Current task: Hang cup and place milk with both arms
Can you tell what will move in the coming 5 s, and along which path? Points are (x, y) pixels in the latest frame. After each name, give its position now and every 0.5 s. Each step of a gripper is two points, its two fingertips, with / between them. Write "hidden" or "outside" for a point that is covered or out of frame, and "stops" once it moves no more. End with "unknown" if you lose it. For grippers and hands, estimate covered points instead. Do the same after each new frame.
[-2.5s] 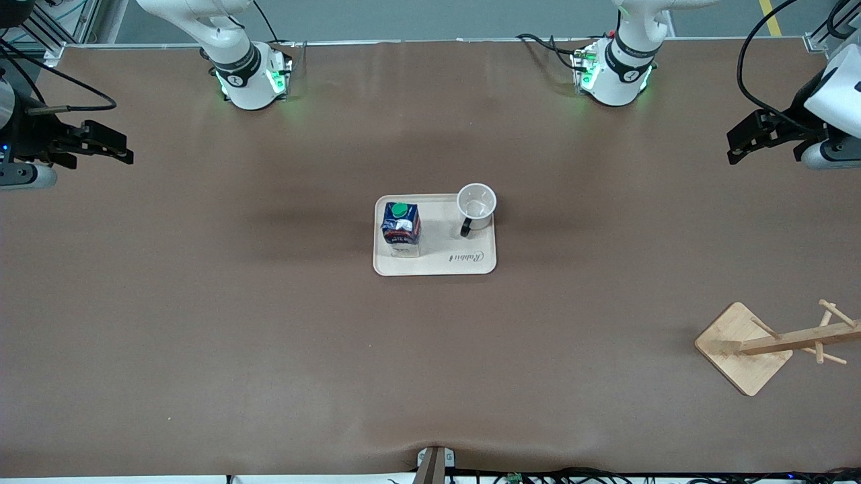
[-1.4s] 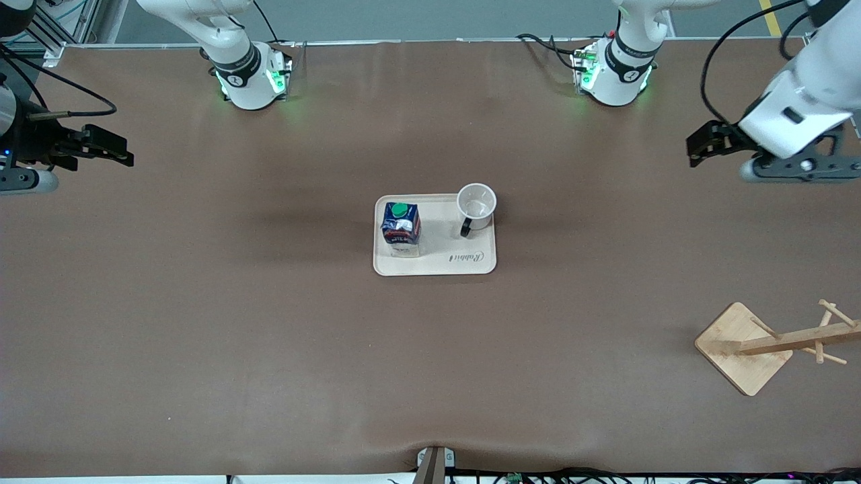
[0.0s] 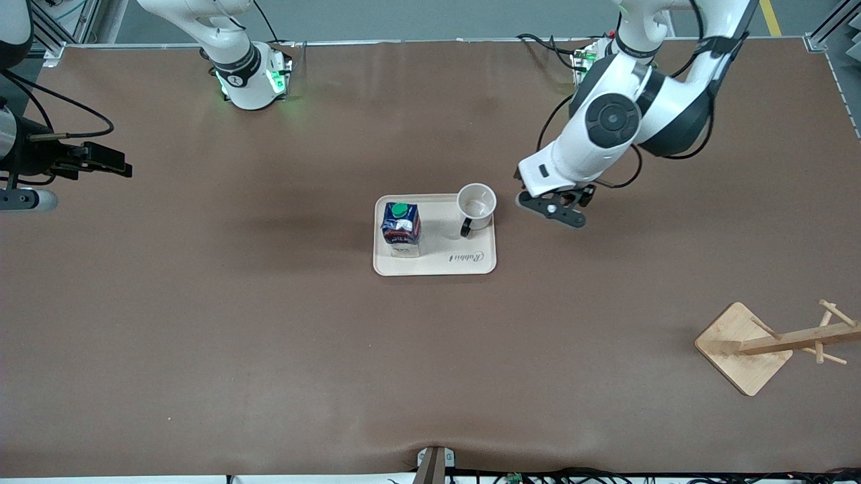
white smiley mug: (476, 208) (476, 208) (476, 208) (479, 218) (483, 234) (501, 249) (599, 254) (698, 258) (773, 262) (788, 265) (800, 268)
robot's left gripper: (524, 185)/(562, 201) (490, 192)/(525, 206) (480, 204)/(508, 216) (483, 212)/(494, 216) (483, 227)/(485, 228) (520, 252)/(523, 252) (620, 258)/(623, 258) (739, 266)/(743, 266) (812, 262)/(816, 263) (820, 276)/(824, 278) (839, 276)/(843, 278)
robot's right gripper: (80, 174)/(129, 172) (81, 174)/(130, 172) (83, 174)/(132, 171) (84, 175)/(132, 172) (91, 178)/(138, 175) (103, 179)/(150, 174) (151, 185)/(197, 180) (239, 186)/(281, 188) (298, 201)/(338, 208) (350, 212)/(388, 221) (375, 215)/(411, 223)

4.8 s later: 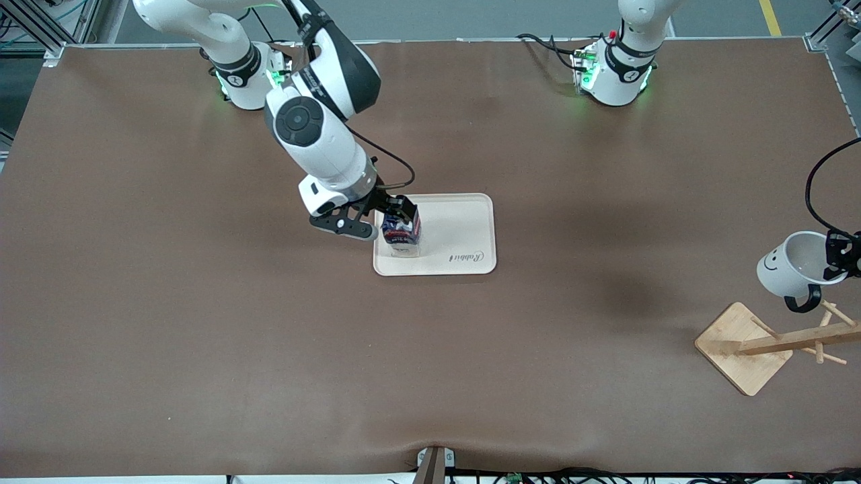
white smiley mug: (796, 268) (806, 270) (815, 272) (818, 276) (806, 335) (806, 328) (806, 321) stops
blue milk carton: (401, 229) (402, 229) (404, 230) (358, 218) (249, 231) (225, 237) (200, 242) (176, 247) stops
robot's left gripper: (829, 276)/(833, 277) (844, 279)/(848, 281) (849, 282)/(853, 283) (851, 285)/(855, 287) (831, 280)/outside (786, 253)/(838, 268) (732, 237)/(782, 243) (718, 228)/(769, 227) (717, 228)/(770, 227) (701, 202)/(762, 200) (719, 175)/(783, 173)
robot's right gripper: (369, 212)/(406, 220) (379, 218)/(415, 226) (386, 221)/(411, 226) (340, 210)/(367, 218) (225, 227)/(254, 232) (162, 240)/(190, 243) (139, 249)/(164, 250) (146, 244)/(170, 246) (149, 245)/(172, 247) (139, 244)/(174, 247) (141, 243)/(175, 246)

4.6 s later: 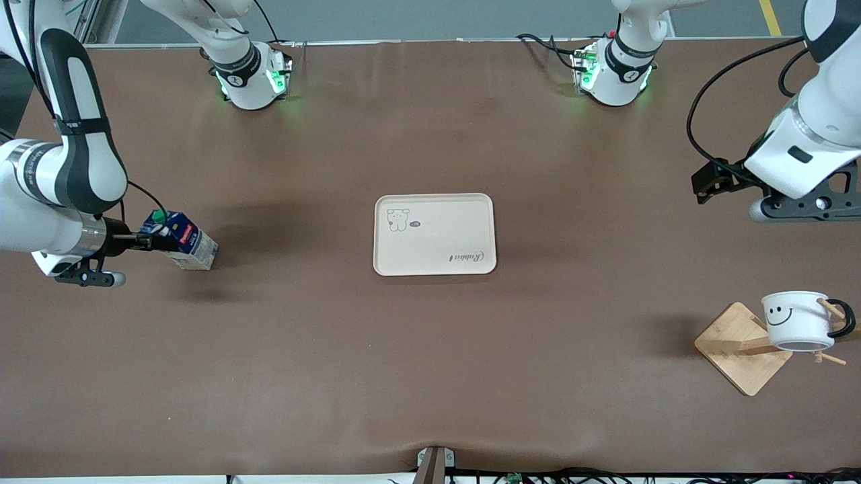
robot's left gripper: (702, 199)/(763, 197) (722, 171)/(786, 170) (728, 163)/(792, 160) (747, 159)/(812, 154) (752, 167)/(816, 162) (753, 167)/(817, 163) (753, 167)/(817, 163) (752, 167)/(817, 163) (753, 167)/(817, 162) (752, 165)/(817, 161) (747, 165)/(810, 161)
robot's right gripper: (140, 244)/(174, 247) (141, 243)/(175, 246) (141, 244)/(176, 246) (142, 245)/(177, 247) (134, 241)/(170, 242) (124, 238)/(163, 237) (73, 229)/(119, 226) (51, 166)/(107, 157) (38, 144)/(93, 144) stops

